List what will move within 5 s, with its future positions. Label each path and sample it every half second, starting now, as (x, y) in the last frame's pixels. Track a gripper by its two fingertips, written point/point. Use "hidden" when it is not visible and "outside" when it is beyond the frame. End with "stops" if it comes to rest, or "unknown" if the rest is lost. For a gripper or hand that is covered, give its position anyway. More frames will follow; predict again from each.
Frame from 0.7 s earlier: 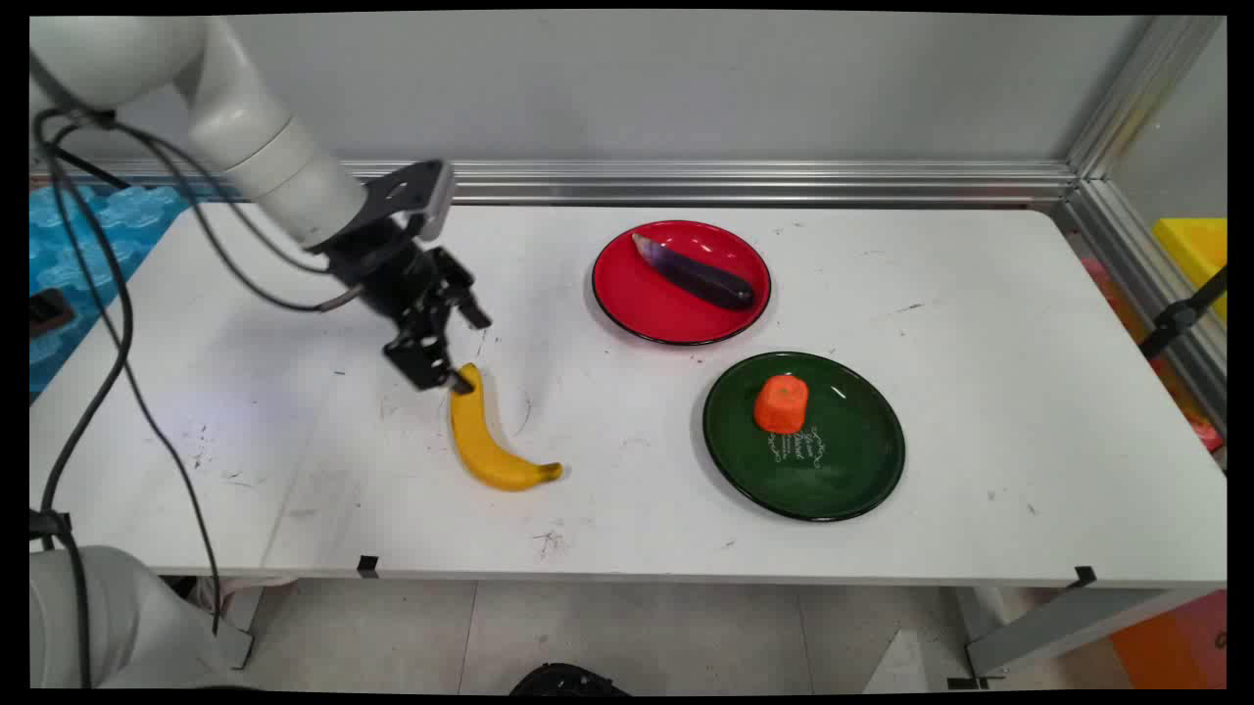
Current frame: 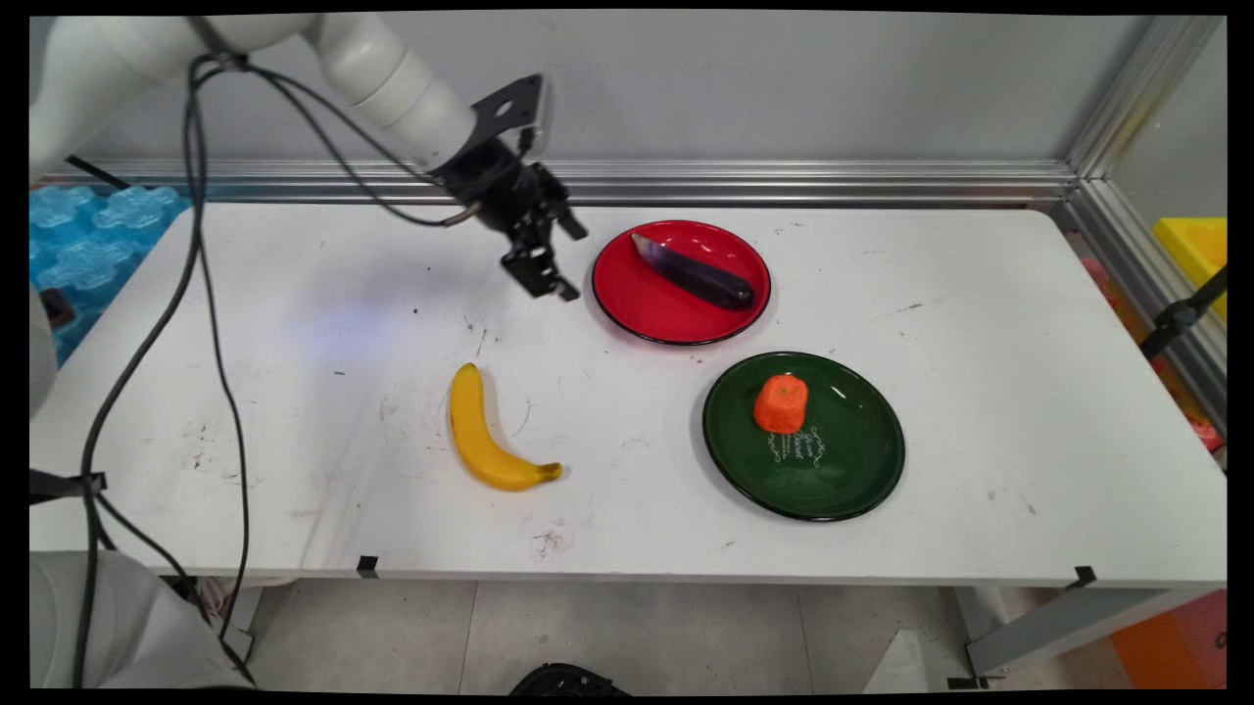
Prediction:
purple eggplant: (696, 276) (696, 276) (696, 276) (696, 276) (696, 276) (694, 273) (690, 270) (694, 261) (729, 260) (762, 302) (783, 354)
robot gripper: (572, 296)/(580, 235) (608, 285)/(623, 229) (645, 274)/(665, 223) (673, 273)/(696, 225) (684, 283)/(705, 236) (691, 287)/(710, 250) (692, 285)/(704, 260) (699, 275)/(707, 252) (737, 275)/(745, 249) (772, 318)/(779, 289) (793, 373)/(800, 341)

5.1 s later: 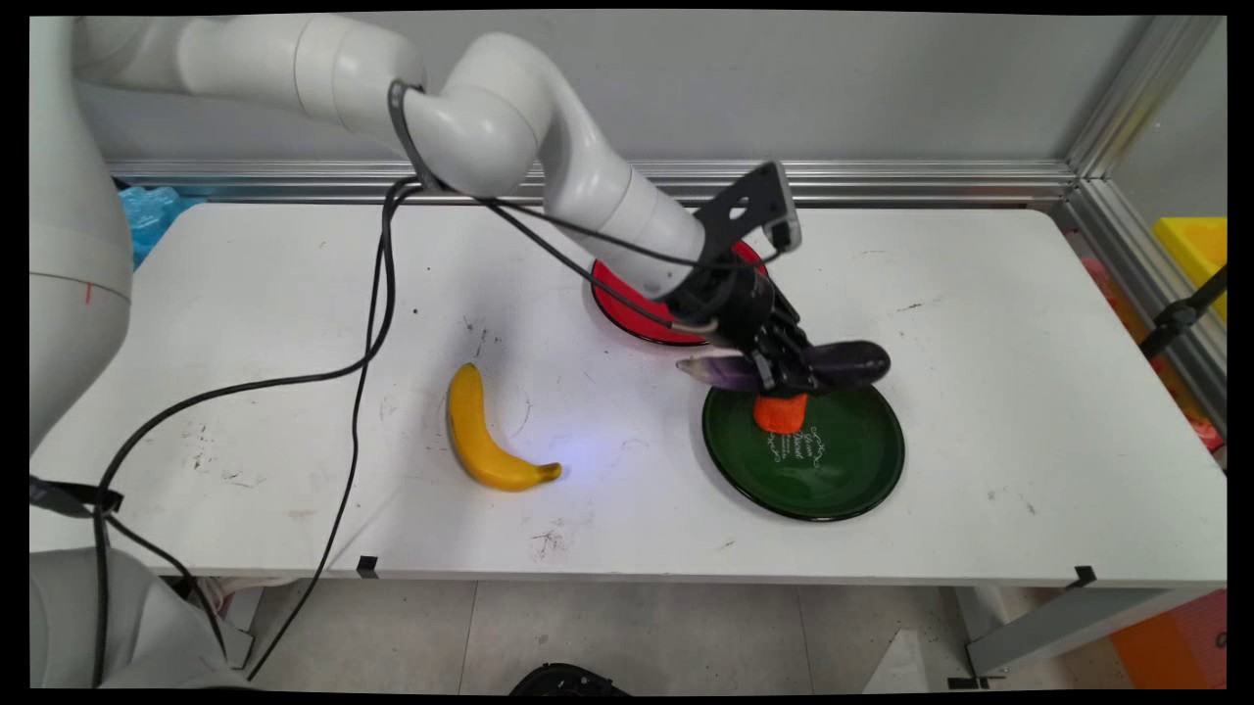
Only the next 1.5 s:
purple eggplant: (788, 368) (792, 402) (801, 423) (806, 440)
robot gripper: (797, 388)/(805, 354) (808, 423)/(814, 388) (817, 446)/(823, 411) (822, 463)/(828, 427)

